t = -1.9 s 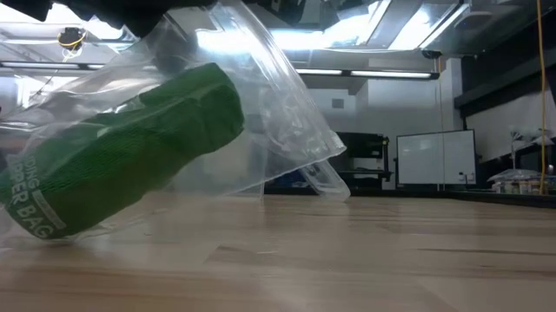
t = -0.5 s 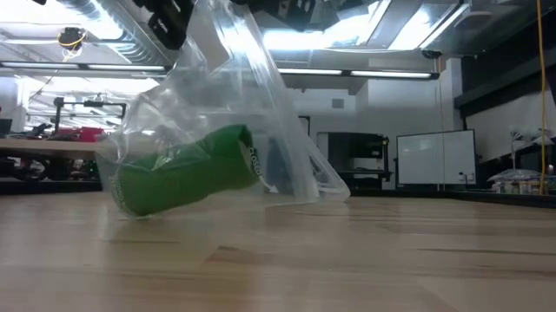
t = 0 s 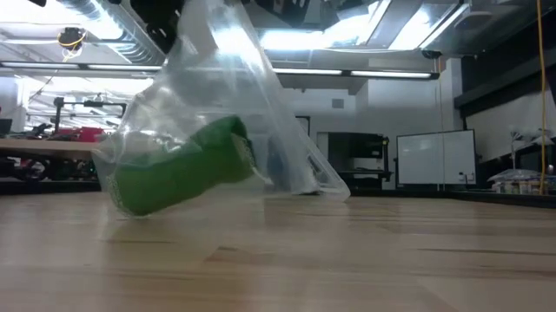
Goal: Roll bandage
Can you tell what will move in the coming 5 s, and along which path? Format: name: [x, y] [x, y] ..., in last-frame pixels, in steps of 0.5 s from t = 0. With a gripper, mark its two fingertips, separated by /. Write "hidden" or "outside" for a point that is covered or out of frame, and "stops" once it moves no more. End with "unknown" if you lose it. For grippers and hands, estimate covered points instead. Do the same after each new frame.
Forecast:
clear plastic zipper bag: [207, 123] [167, 117] [164, 116] [161, 115] [168, 116] [191, 120] [193, 120] [159, 111] [145, 103] [124, 94] [121, 95]
green bandage roll: [182, 168] [143, 162] [142, 162] [140, 161] [147, 163] [168, 167] [169, 167] [142, 157] [128, 146] [107, 130] [104, 131]
robot's right gripper: outside outside outside outside outside outside/[218, 1] outside/[221, 4] outside outside outside outside

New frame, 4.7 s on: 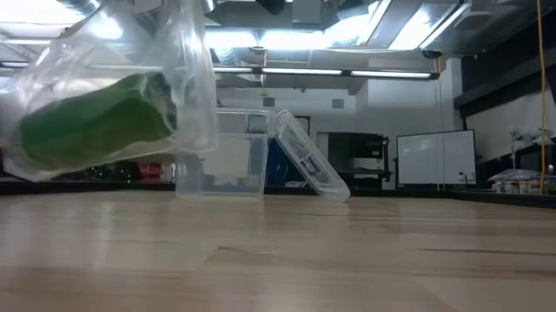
clear plastic zipper bag: [115, 90] [126, 98] [137, 105] [142, 109] [124, 102] [121, 100] [116, 100] [111, 100] [103, 98] [94, 96] [89, 94]
green bandage roll: [97, 122] [109, 136] [120, 151] [128, 160] [119, 149] [110, 146] [109, 150] [108, 154] [103, 153] [96, 147] [92, 144]
robot's right gripper: outside outside outside outside/[203, 2] outside outside outside [206, 1]/[206, 4] [225, 12]/[225, 15] outside/[217, 2] outside

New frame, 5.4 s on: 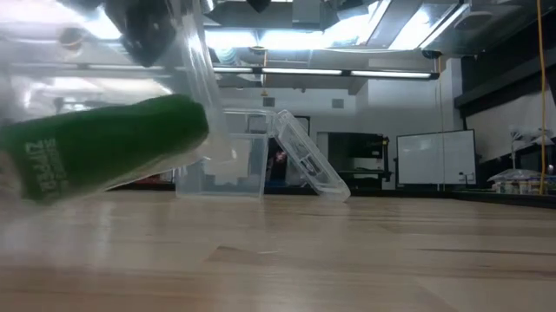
clear plastic zipper bag: [96, 95] [111, 97] [95, 85] [111, 94] [135, 108] [150, 118] [127, 108] [126, 105] [132, 100] [132, 90] [127, 62]
green bandage roll: [102, 146] [118, 151] [94, 135] [104, 146] [123, 164] [135, 176] [117, 165] [119, 158] [121, 144] [116, 124] [116, 92]
robot's left gripper: [196, 7]/outside outside outside outside [208, 20]/[198, 2] outside [209, 24]/outside [205, 16]/[199, 4] outside outside outside
robot's right gripper: outside outside outside [240, 17]/[239, 20] [253, 38]/[253, 40] [223, 24]/[223, 27] [211, 12]/[211, 15] [209, 8]/[209, 11] [209, 4]/[209, 7] [208, 1]/[209, 15] [273, 3]/[272, 14]

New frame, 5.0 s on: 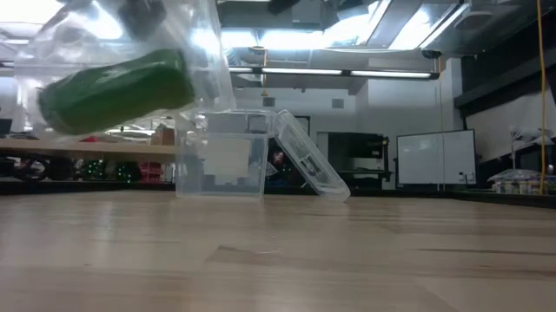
clear plastic zipper bag: [127, 62] [130, 75] [182, 87] [204, 109] [193, 132] [197, 128] [202, 125] [202, 122] [203, 122] [203, 121] [187, 121]
green bandage roll: [116, 92] [119, 109] [179, 122] [202, 157] [174, 183] [178, 179] [183, 176] [182, 172] [182, 172] [181, 171] [175, 176]
robot's left gripper: outside outside [226, 6]/[226, 6] [250, 13]/[250, 13] [255, 44]/[255, 44] [257, 26]/[257, 26] [253, 11]/[253, 11] stops
robot's right gripper: [273, 3]/[272, 14] [371, 37]/[369, 40] [352, 62]/[351, 70] [327, 56]/[325, 70] [302, 31]/[302, 50] [283, 17]/[285, 37] [269, 16]/[271, 38] [270, 25]/[270, 29] [268, 14]/[268, 20] [271, 3]/[271, 10] outside/[270, 46]

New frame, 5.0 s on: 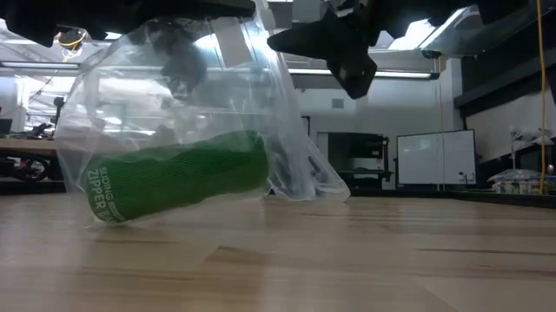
clear plastic zipper bag: [187, 121] [161, 134] [174, 127] [196, 119] [200, 118] [200, 118] [198, 118] [188, 115] [198, 121] [210, 130] [216, 137]
green bandage roll: [175, 176] [130, 187] [146, 181] [173, 173] [179, 171] [179, 171] [177, 169] [169, 166] [173, 174] [180, 182] [184, 187]
robot's left gripper: [253, 11]/[253, 11] [232, 27]/[232, 27] [242, 17]/[242, 17] outside outside outside outside [253, 2]/[253, 2] outside [261, 17]/[260, 6] [243, 37]/outside
robot's right gripper: outside/[270, 46] outside/[271, 50] outside/[267, 46] [258, 3]/[261, 50] outside/[255, 31] outside/[256, 21] [256, 8]/[256, 13] [260, 12]/[260, 17] [266, 29]/[266, 33] [266, 18]/[266, 23] [272, 41]/[272, 45]

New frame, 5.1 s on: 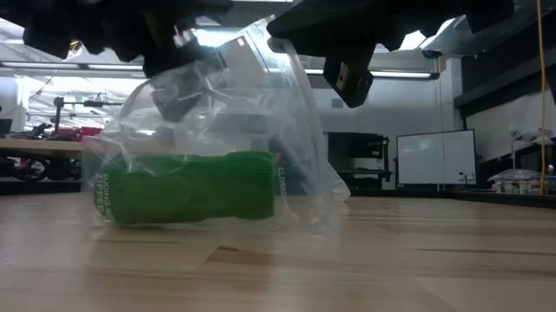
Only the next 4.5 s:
clear plastic zipper bag: [217, 139] [210, 122] [204, 106] [196, 97] [155, 69] [182, 98] [204, 121] [193, 118] [178, 114] [201, 126]
green bandage roll: [185, 188] [178, 168] [199, 144] [199, 128] [135, 85] [160, 133] [181, 171] [171, 163] [154, 156] [176, 172]
robot's left gripper: [240, 56]/[229, 8] [244, 69]/[235, 25] [249, 33]/[243, 14] [254, 16]/[254, 15] [243, 10]/[243, 10] [235, 32]/[229, 6] [243, 41]/[237, 11] [243, 14]/[243, 13] [247, 7]/[247, 7] [249, 8]/[249, 8]
robot's right gripper: [271, 39]/[271, 44] [256, 20]/[257, 24] outside/[242, 4] outside outside [253, 23]/[253, 27] [248, 8]/[248, 13] [250, 15]/[250, 20] [254, 25]/[254, 30] [262, 40]/[263, 44]

